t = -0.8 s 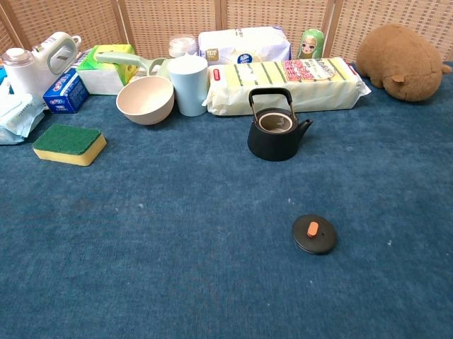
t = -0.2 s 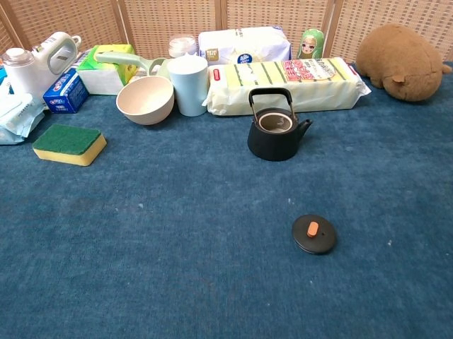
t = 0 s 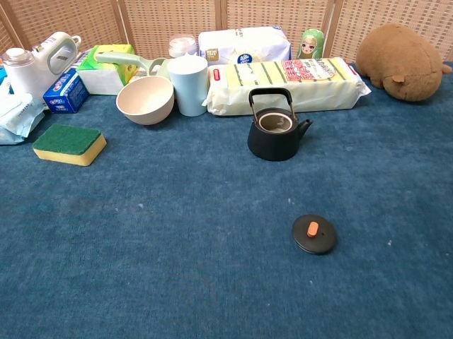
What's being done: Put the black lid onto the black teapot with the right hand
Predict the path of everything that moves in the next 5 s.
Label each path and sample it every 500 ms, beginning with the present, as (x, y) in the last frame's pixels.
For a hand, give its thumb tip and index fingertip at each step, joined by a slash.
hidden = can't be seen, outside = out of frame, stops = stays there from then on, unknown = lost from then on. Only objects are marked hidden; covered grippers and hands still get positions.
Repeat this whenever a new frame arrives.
black lid with orange knob: (314, 234) (314, 234) (314, 234) (314, 234) (314, 234) (314, 234) (314, 234) (314, 234) (305, 219) (285, 169) (273, 130)
right robot hand: outside (418, 275)/(362, 198) (374, 275)/(322, 209) (352, 271)/(302, 211) (333, 268)/(285, 214) (328, 262)/(286, 216) (325, 258)/(290, 217) (323, 257)/(292, 219) (314, 240)/(285, 205) (292, 188)/(265, 155) (277, 145)/(258, 117)

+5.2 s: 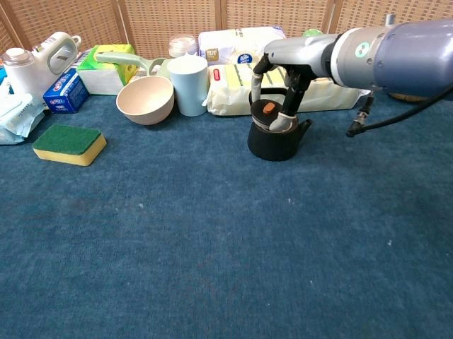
black lid with orange knob: (269, 114) (264, 112) (273, 106) (275, 114) (274, 118) stops
right robot hand: (271, 129)/(256, 102) (264, 124)/(252, 99) (273, 119)/(261, 95) (277, 126)/(265, 101) (275, 122)/(256, 84) (263, 109)/(245, 62) (255, 112)/(239, 64) (254, 114)/(239, 66) (258, 111)/(242, 62) (256, 110)/(241, 62) (249, 105)/(233, 55)

